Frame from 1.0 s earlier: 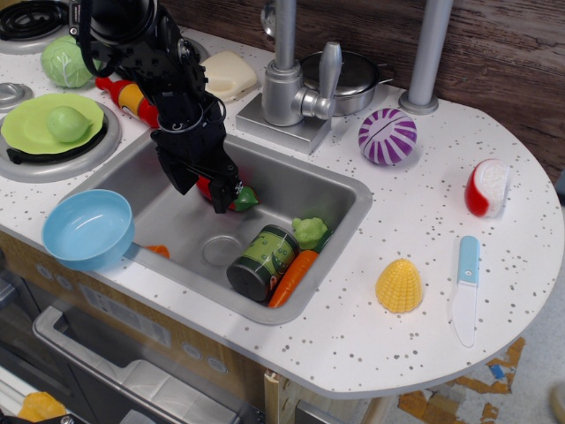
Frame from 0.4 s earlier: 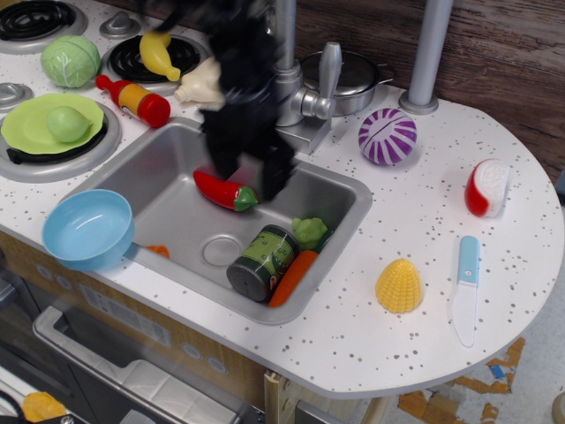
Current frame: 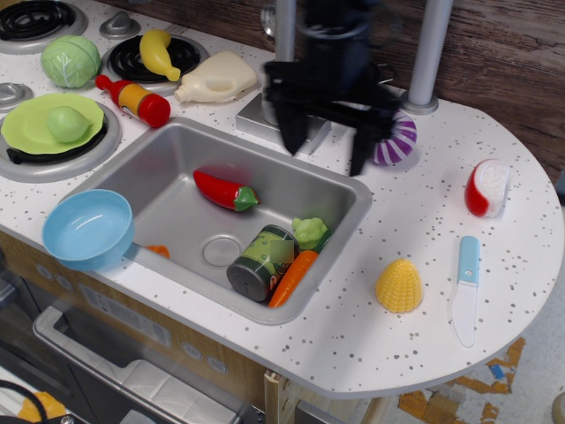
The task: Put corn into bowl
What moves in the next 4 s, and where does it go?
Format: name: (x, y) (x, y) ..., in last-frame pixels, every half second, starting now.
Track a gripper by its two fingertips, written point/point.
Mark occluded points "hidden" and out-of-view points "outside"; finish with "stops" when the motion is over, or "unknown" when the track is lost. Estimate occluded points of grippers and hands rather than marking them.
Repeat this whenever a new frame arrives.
yellow toy corn: (399, 286) (399, 286) (399, 286) (401, 287) (392, 284) (299, 237) (144, 197) (89, 208) (91, 233)
black robot gripper: (293, 154)/(355, 175) (385, 218)/(457, 240) (391, 257)/(461, 282) (375, 280)/(441, 304) (365, 290)/(418, 310) (274, 241)/(321, 262) (124, 201)/(164, 223) (71, 206)/(110, 228) (67, 205)/(115, 233)

